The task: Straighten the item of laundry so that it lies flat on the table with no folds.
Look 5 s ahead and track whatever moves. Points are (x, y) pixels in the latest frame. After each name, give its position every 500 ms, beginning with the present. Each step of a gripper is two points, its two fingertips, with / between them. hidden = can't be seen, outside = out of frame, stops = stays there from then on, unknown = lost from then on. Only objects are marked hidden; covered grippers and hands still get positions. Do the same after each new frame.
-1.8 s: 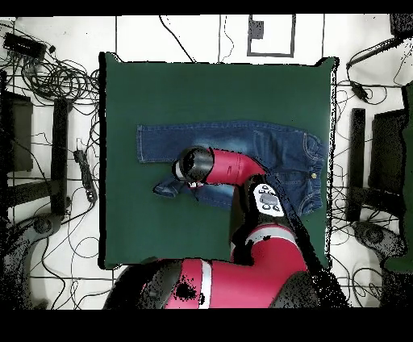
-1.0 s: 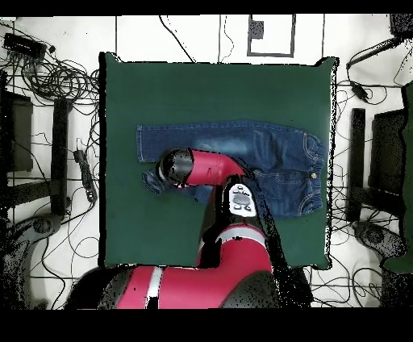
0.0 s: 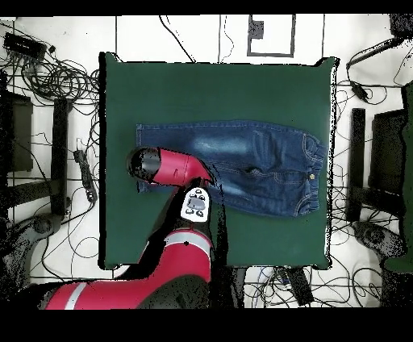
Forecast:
gripper: (163, 173)/(163, 173) (175, 171)/(175, 171) (170, 166)/(170, 166) (195, 167)/(195, 167) (229, 167)/(229, 167) (239, 170)/(239, 170) (231, 171)/(231, 171) (220, 175)/(220, 175) (220, 173)/(220, 173) (219, 180)/(219, 180) (219, 179)/(219, 179)

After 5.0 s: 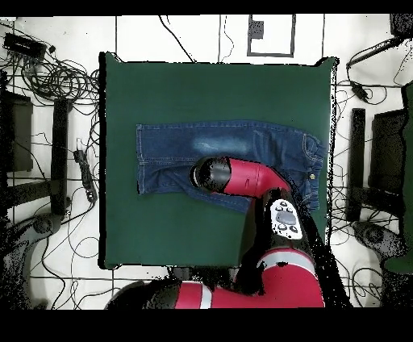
gripper: (219, 179)/(219, 179) (219, 173)/(219, 173) (206, 176)/(206, 176) (202, 183)/(202, 183) (204, 184)/(204, 184) (202, 192)/(202, 192) (201, 192)/(201, 192) (199, 194)/(199, 194) (191, 198)/(191, 198) (193, 199)/(193, 199) (213, 185)/(213, 185)

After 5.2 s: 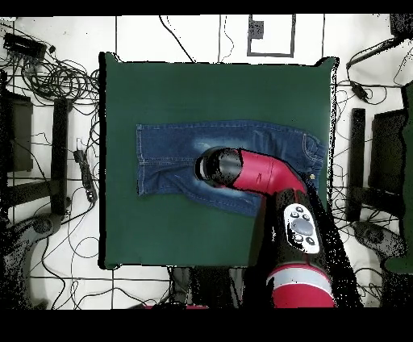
gripper: (224, 172)/(224, 172) (227, 155)/(227, 155) (228, 147)/(228, 147) (219, 147)/(219, 147) (203, 148)/(203, 148) (193, 154)/(193, 154) (177, 160)/(177, 160) (174, 161)/(174, 161) (179, 164)/(179, 164) (179, 173)/(179, 173) (172, 178)/(172, 178)

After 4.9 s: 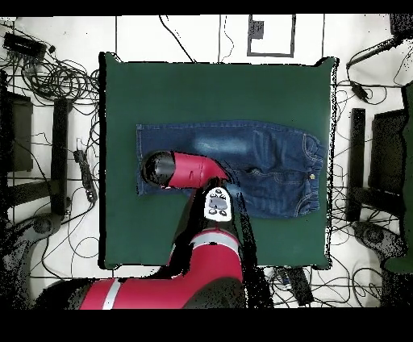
gripper: (176, 176)/(176, 176) (166, 182)/(166, 182) (164, 181)/(164, 181) (170, 183)/(170, 183) (171, 185)/(171, 185) (170, 184)/(170, 184) (162, 183)/(162, 183) (152, 178)/(152, 178) (156, 177)/(156, 177) (163, 181)/(163, 181) (163, 180)/(163, 180)

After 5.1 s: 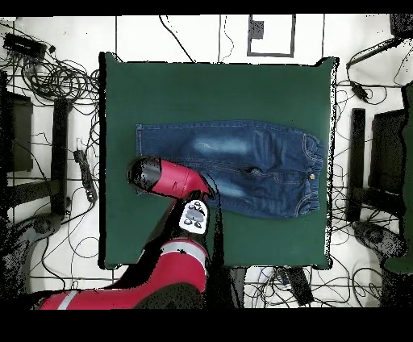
gripper: (162, 180)/(162, 180) (148, 181)/(148, 181) (145, 175)/(145, 175) (169, 170)/(169, 170) (172, 170)/(172, 170) (166, 176)/(166, 176) (160, 182)/(160, 182) (149, 181)/(149, 181) (141, 172)/(141, 172) (175, 160)/(175, 160) (223, 159)/(223, 159)

